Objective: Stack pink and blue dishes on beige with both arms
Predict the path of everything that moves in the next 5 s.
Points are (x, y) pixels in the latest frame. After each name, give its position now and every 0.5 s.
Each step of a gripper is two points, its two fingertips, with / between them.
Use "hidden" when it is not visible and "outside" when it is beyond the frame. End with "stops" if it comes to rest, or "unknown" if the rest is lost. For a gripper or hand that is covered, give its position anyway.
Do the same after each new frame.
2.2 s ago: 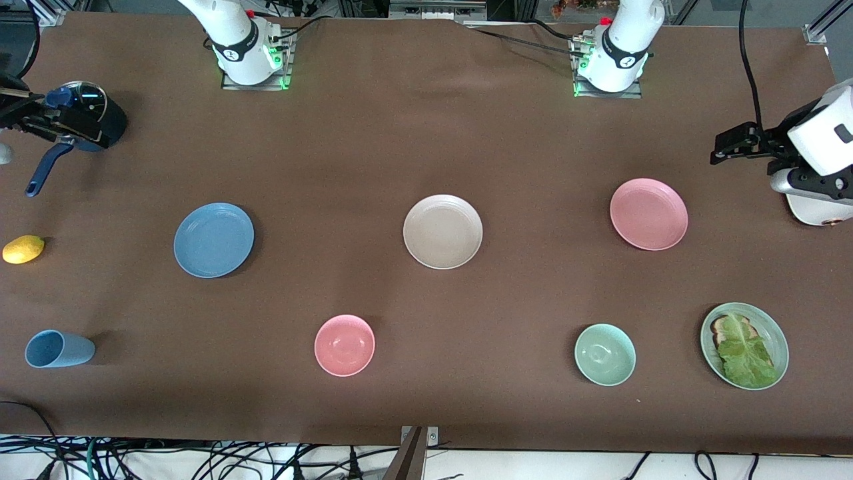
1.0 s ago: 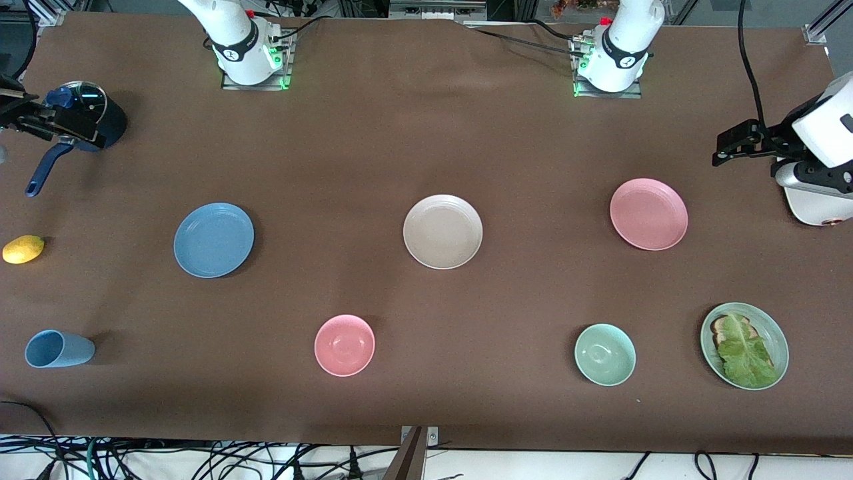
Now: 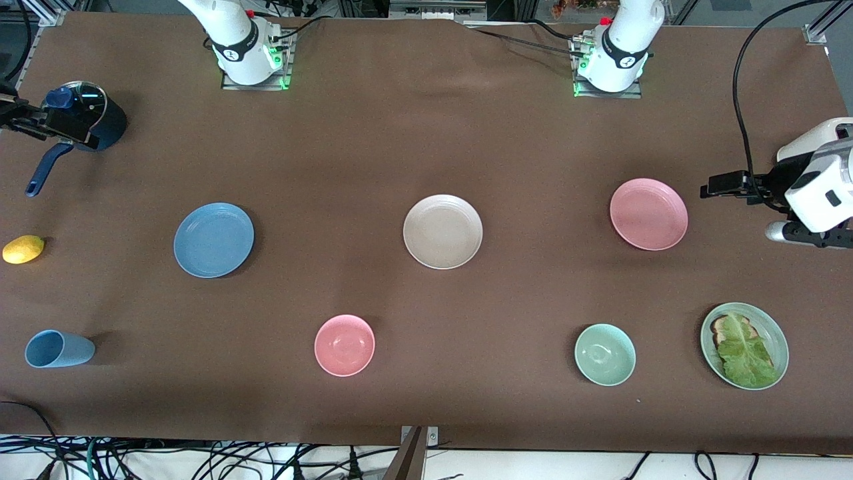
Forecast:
robot's left gripper: (704, 191)/(747, 197) (725, 224)/(764, 231) (724, 226)/(758, 235) (699, 226)/(731, 236) (694, 214)/(722, 226) (685, 218)/(712, 228) (679, 220)/(703, 229) (670, 221)/(692, 230) (671, 218)/(694, 228) (674, 213)/(695, 223) (683, 218)/(684, 219)

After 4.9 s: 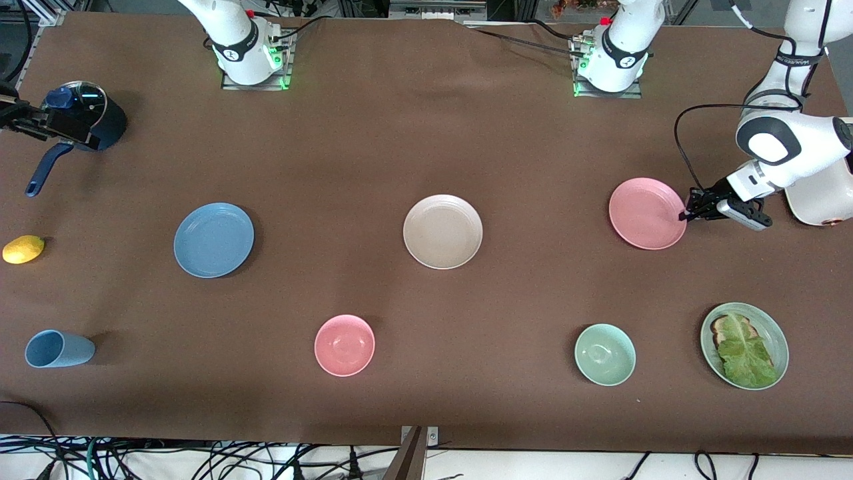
pink plate: (648, 213) (647, 207) (617, 217) (552, 224) (493, 224) (458, 224) (445, 229) stops
robot's left gripper: (681, 218)/(685, 220) (683, 218)/(685, 219) (664, 227)/(665, 227) (591, 227)/(593, 227) (529, 221)/(531, 221) (492, 220)/(493, 220) (486, 222)/(490, 222) (483, 232)/(505, 229) (553, 242)/(580, 243) (640, 235)/(671, 240) (694, 217)/(741, 221)
robot's right gripper: (48, 136)/(95, 144) (48, 136)/(95, 144) (48, 136)/(95, 144) (48, 136)/(95, 144) (49, 136)/(95, 144) (49, 136)/(96, 144) (49, 136)/(96, 144) (49, 136)/(96, 144) (50, 137)/(96, 145) (68, 146)/(113, 154) (113, 178)/(153, 186)

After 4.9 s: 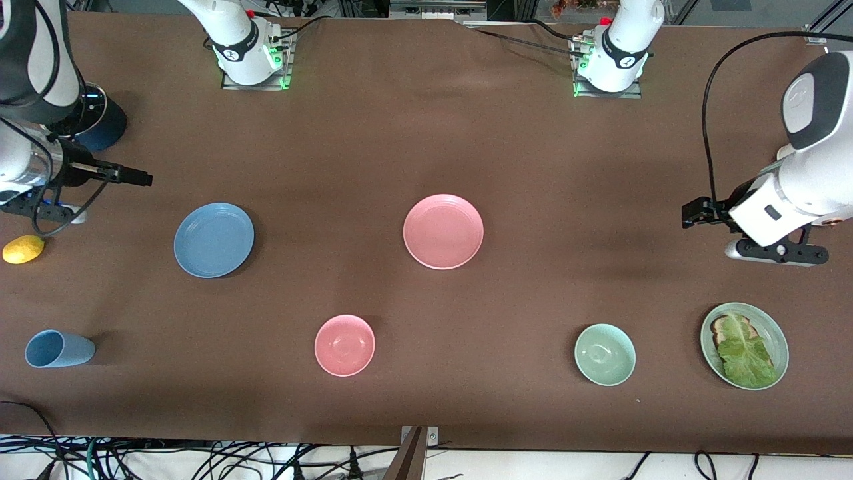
blue plate: (213, 240) (213, 240) (213, 240) (213, 240) (211, 241) (214, 245) (232, 241) (293, 230) (376, 221) (425, 216) (444, 224)
robot's left gripper: (687, 222)/(730, 226) (719, 192)/(774, 195) (726, 159)/(781, 161) (723, 159)/(776, 161) stops
robot's right gripper: (107, 173)/(148, 181) (126, 202)/(163, 206) (143, 228)/(171, 230) (161, 241)/(182, 241) (171, 244)/(179, 244) (176, 245)/(178, 245) (193, 245)/(194, 244) (248, 235)/(249, 234) (334, 225)/(336, 224) (391, 219)/(393, 219) (405, 229)/(407, 229)

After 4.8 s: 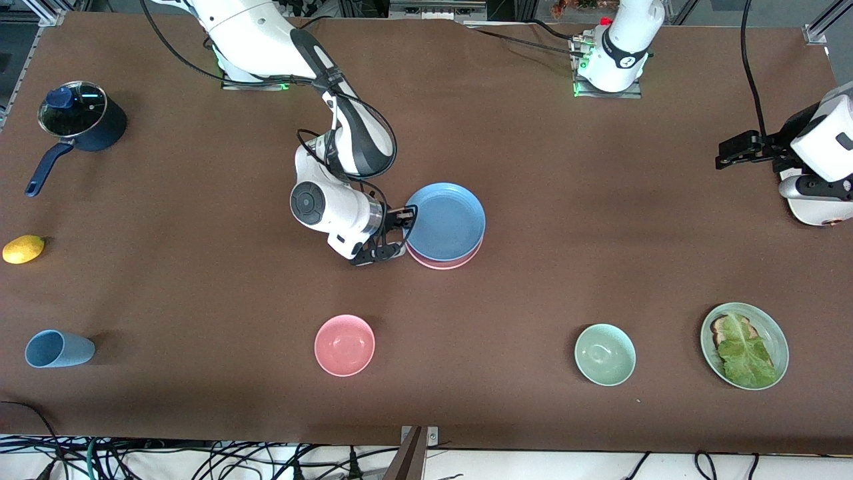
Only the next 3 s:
robot's right gripper: (404, 226)/(405, 225) (405, 233)/(409, 232) (369, 238)/(398, 230) (234, 232)/(277, 225) (110, 198)/(162, 195) (56, 179)/(106, 179) (74, 169)/(122, 167)

